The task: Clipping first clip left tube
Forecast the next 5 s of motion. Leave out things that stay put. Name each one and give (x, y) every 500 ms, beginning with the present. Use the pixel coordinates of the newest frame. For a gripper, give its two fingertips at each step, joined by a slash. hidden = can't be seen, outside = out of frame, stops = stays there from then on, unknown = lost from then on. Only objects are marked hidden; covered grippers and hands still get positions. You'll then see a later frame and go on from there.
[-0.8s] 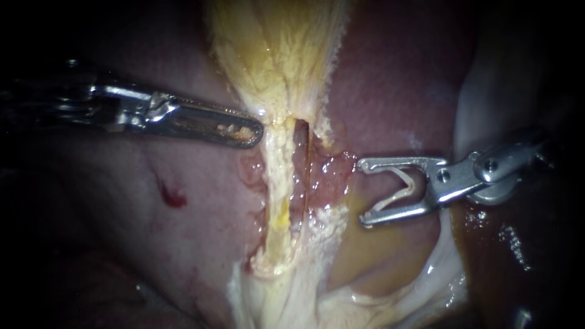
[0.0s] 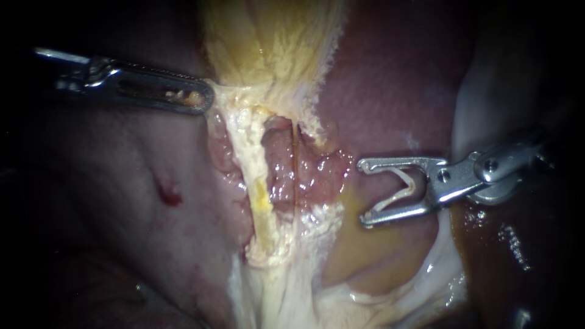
white surgical clip: (394, 188) (365, 195) (337, 202) (308, 209) (299, 214) (282, 225) (259, 238) (258, 242) (255, 258) (257, 257) (254, 251)
thick pale yellow tube: (256, 183) (257, 183) (258, 183) (260, 184) (260, 184) (257, 183) (249, 183) (249, 186) (246, 192) stops
left gripper: (214, 93)/(212, 100) (216, 94)/(214, 101) (218, 95)/(216, 101) (220, 96)/(218, 102) stops
right gripper: (358, 164)/(361, 220) (332, 172)/(333, 227) (306, 180)/(304, 234) (280, 187)/(276, 240) (272, 193)/(268, 246) (256, 204)/(249, 257) (222, 222)/(228, 270) (218, 228)/(228, 276) (214, 240)/(228, 292) (216, 241)/(229, 289) (215, 241)/(224, 276)

